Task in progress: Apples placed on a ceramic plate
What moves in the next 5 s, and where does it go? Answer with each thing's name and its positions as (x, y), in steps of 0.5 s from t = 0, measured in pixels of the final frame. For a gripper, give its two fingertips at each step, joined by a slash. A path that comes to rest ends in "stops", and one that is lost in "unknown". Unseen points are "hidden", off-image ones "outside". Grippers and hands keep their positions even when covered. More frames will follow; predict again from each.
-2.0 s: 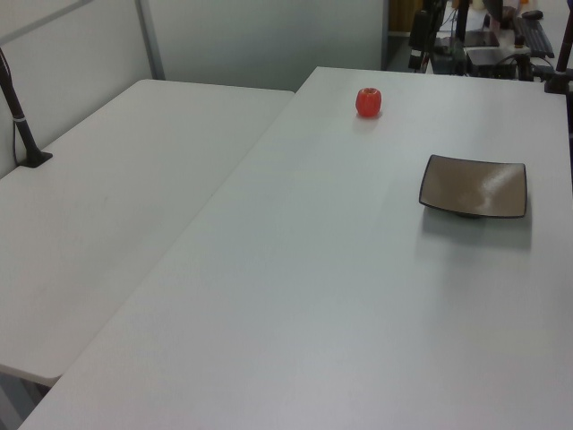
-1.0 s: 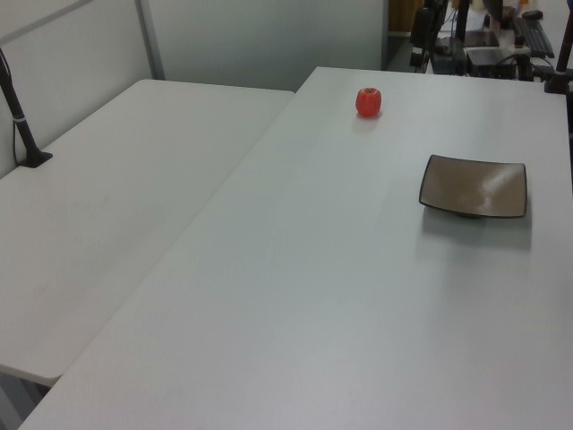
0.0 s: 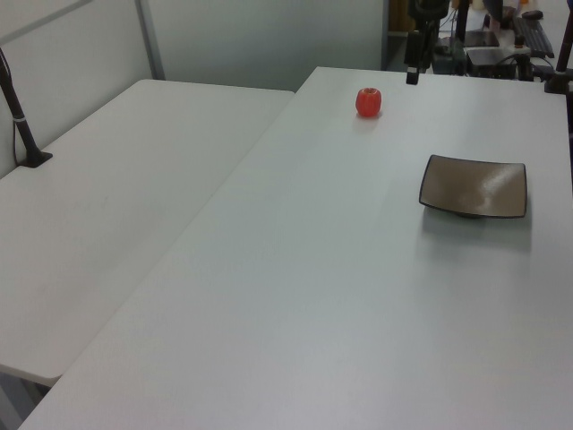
red apple: (369, 102) (369, 102) (369, 102) (369, 102) (369, 102) (369, 102) (369, 102) (369, 102) (368, 101) (364, 85) (358, 57)
robot gripper: (412, 84)/(415, 74) (389, 68)/(395, 59) (364, 65)/(371, 56) (356, 71)/(363, 62) (356, 86)/(363, 76) (355, 88)/(362, 79) (355, 97)/(363, 88) (360, 101)/(364, 92) (361, 101)/(364, 93) (357, 85)/(361, 77) (350, 54)/(354, 47)

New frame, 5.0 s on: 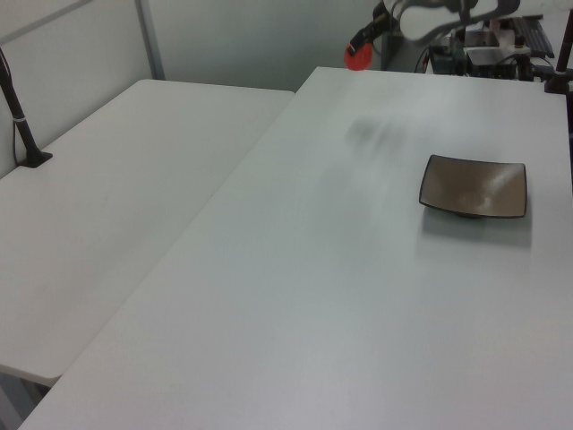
red apple: (358, 56) (377, 51) (409, 75) (451, 120) (468, 154) (465, 171) (462, 181) (462, 182) (480, 186) (470, 186) (475, 186)
robot gripper: (349, 53)/(354, 46) (368, 46)/(373, 40) (400, 71)/(404, 62) (444, 119)/(446, 108) (463, 154)/(463, 141) (461, 171)/(460, 158) (459, 181)/(457, 167) (460, 183)/(455, 167) (463, 176)/(454, 156) (457, 120)/(456, 105) (447, 66)/(450, 56)

